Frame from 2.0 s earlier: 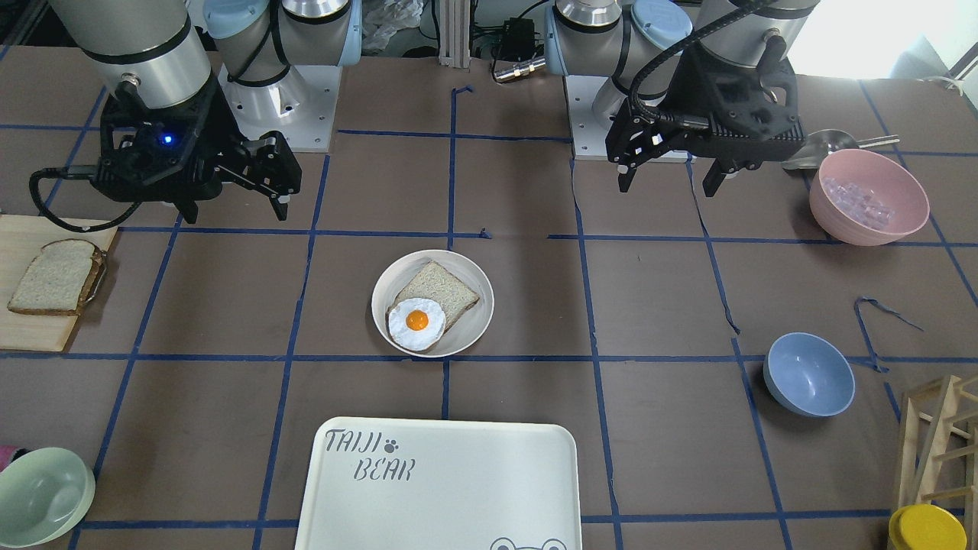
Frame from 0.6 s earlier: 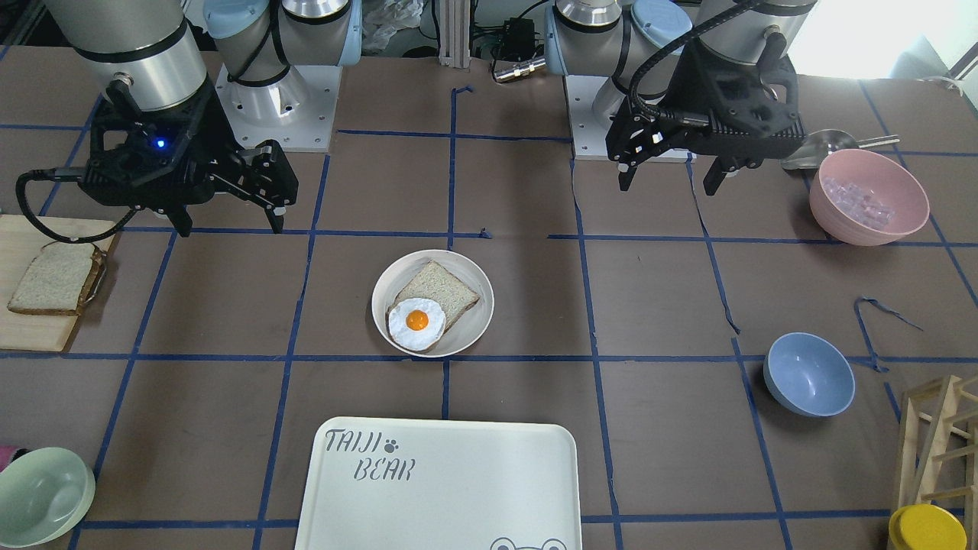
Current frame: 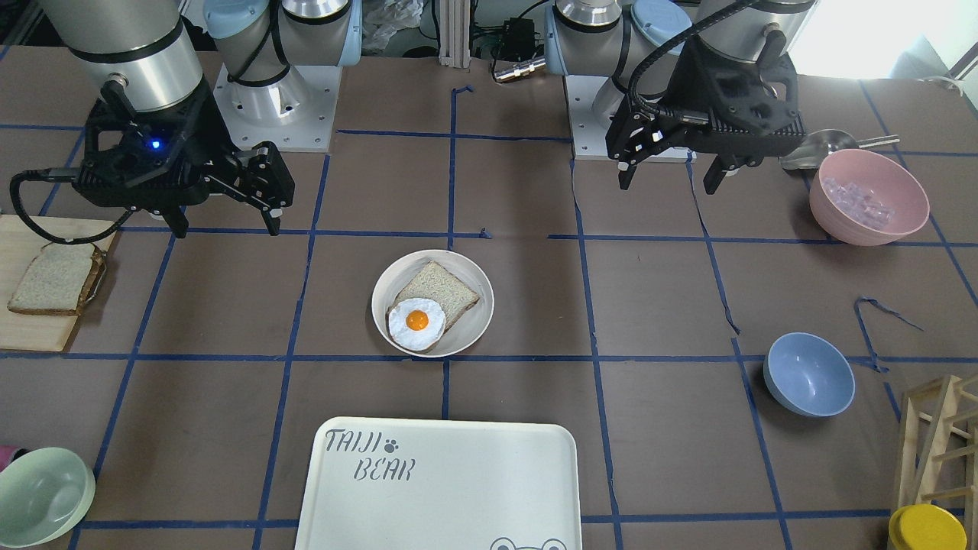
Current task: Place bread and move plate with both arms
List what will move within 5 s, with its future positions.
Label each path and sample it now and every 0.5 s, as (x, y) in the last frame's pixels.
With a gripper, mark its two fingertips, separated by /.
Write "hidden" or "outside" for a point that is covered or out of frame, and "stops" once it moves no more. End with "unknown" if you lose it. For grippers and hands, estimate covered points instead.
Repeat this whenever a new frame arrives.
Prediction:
robot's right gripper: (261, 233)/(169, 240) (256, 237)/(164, 243) (144, 256)/(54, 256) outside outside (8, 297)/outside (11, 296)/outside (9, 302)/outside (12, 306)/outside (4, 307)/outside outside

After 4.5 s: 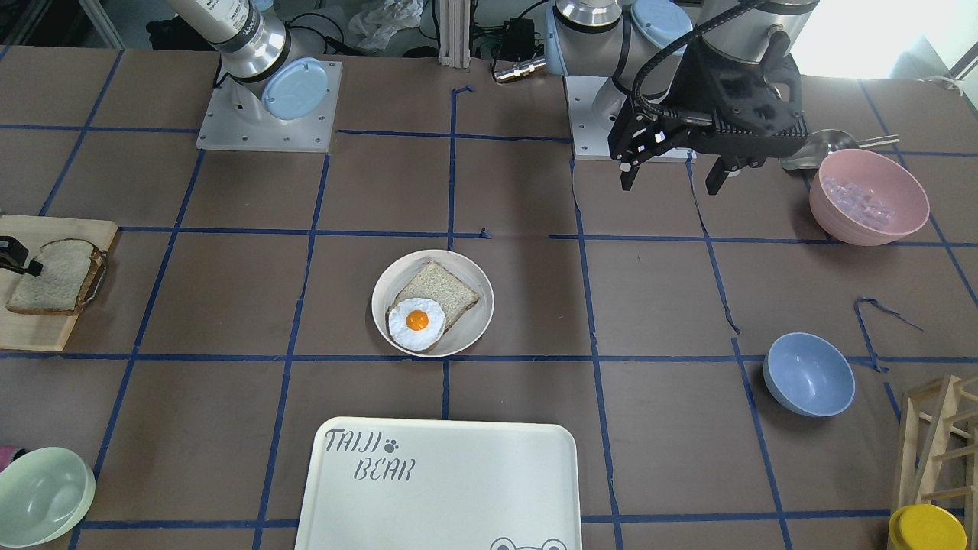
loose bread slice: (53, 277) (47, 275) (41, 274) (43, 265) (177, 276) (335, 294) (418, 302) (430, 300) stops
robot's left gripper: (703, 192)/(627, 189) (703, 191)/(628, 189) (704, 191)/(628, 189) (703, 191)/(628, 189) (704, 193)/(628, 190) (703, 197)/(627, 194) (703, 197)/(628, 195) (700, 202)/(626, 201) (687, 204)/(617, 206) (600, 251)/(543, 259) (520, 286)/(473, 292)
robot's right gripper: (5, 306)/outside outside outside outside (180, 289)/(178, 289) (353, 295)/(351, 295) (406, 288)/(404, 288) (410, 288)/(407, 288) (416, 301)/(387, 299) (339, 316)/(268, 320) (235, 234)/(136, 244)

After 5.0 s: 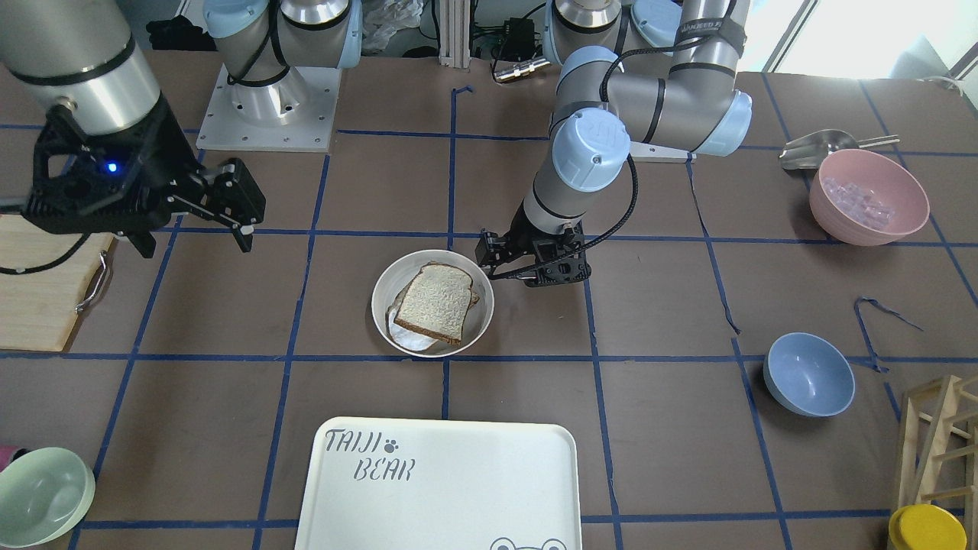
loose bread slice: (436, 302) (436, 302) (436, 302) (435, 304) (433, 316) (430, 328) (436, 392) (445, 469) (451, 508) stops
round white plate: (432, 302) (432, 302) (432, 302) (432, 304) (429, 316) (427, 328) (431, 391) (437, 467) (441, 505) stops
fried egg: (416, 322) (416, 322) (416, 322) (415, 324) (412, 340) (409, 356) (415, 421) (424, 498) (429, 537) stops
bread slice with egg: (437, 295) (437, 295) (437, 295) (437, 296) (433, 308) (430, 320) (433, 384) (438, 460) (441, 499) stops
robot's left gripper: (516, 288)/(471, 294) (494, 306)/(456, 310) (486, 318)/(458, 321) (479, 322)/(463, 324) (473, 324)/(470, 324) (473, 329)/(470, 329) (487, 385)/(485, 386) (496, 483)/(493, 484) (508, 512)/(503, 514) (530, 469)/(488, 484) (581, 316)/(517, 326)
robot's right gripper: (238, 228)/(140, 238) (256, 206)/(162, 214) stops

